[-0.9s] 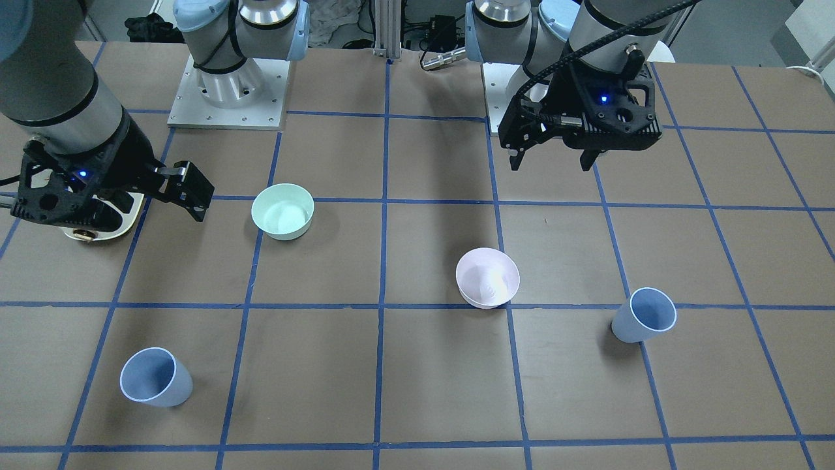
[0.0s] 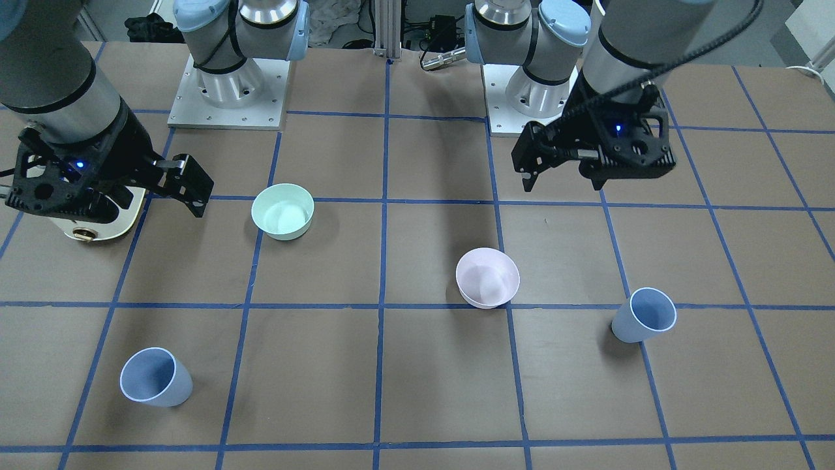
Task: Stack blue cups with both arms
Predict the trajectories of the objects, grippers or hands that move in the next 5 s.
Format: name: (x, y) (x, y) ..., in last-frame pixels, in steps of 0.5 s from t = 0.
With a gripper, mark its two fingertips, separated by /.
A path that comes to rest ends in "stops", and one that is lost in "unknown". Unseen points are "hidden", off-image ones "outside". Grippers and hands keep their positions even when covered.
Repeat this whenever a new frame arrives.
blue cup: (643, 315) (643, 315) (643, 315) (641, 316) (639, 317) (566, 339) (501, 319) (436, 291) (391, 270) stops
blue cup: (155, 377) (155, 377) (155, 377) (155, 377) (155, 377) (155, 377) (152, 373) (148, 368) (148, 353) (159, 314) (228, 285)
robot's left gripper: (592, 189)/(530, 190) (636, 267)/(584, 273) (641, 302)/(596, 307) (629, 311)/(601, 313) (619, 315)/(617, 315) (555, 340)/(553, 340) (432, 337)/(430, 338) (359, 284)/(357, 284) (365, 262)/(363, 263) (384, 252)/(354, 258) (462, 215)/(401, 219)
robot's right gripper: (199, 211)/(131, 203) (200, 213)/(132, 206) (182, 243)/(114, 239) (150, 329)/(83, 327) (141, 361)/(79, 358) (146, 374)/(89, 370) (149, 373)/(103, 370) (131, 372)/(127, 372) (118, 355)/(115, 355) (130, 315)/(126, 315) (187, 280)/(183, 280)

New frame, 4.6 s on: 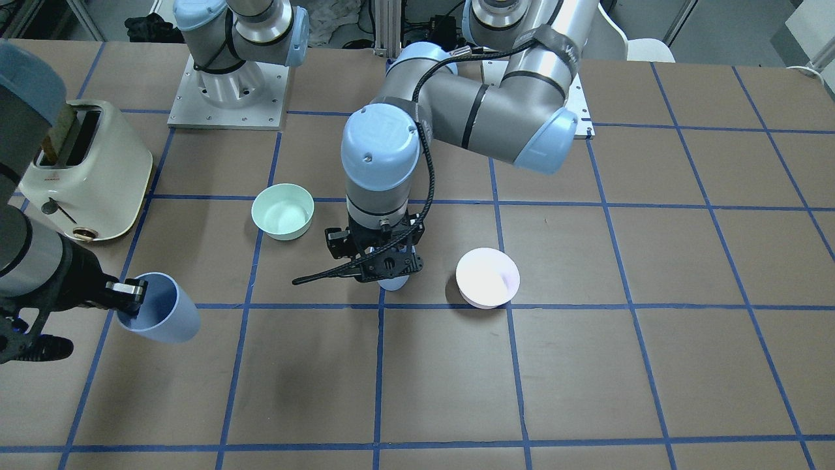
blue cup: (160, 308) (239, 281) (318, 253) (368, 237) (380, 236) (393, 234) (393, 240) (389, 245) stops
robot's left gripper: (391, 251)/(356, 257) (476, 206)/(414, 208) (558, 177)/(494, 176) (570, 173)/(507, 174) stops
robot's right gripper: (135, 309)/(131, 309) (199, 276)/(195, 276) (296, 245)/(293, 245) (353, 221)/(350, 221) (364, 214)/(361, 213) (367, 218)/(364, 218) (373, 232)/(369, 231) (383, 239)/(341, 232) (298, 244)/(237, 237) (216, 225)/(149, 221) (198, 206)/(129, 202)

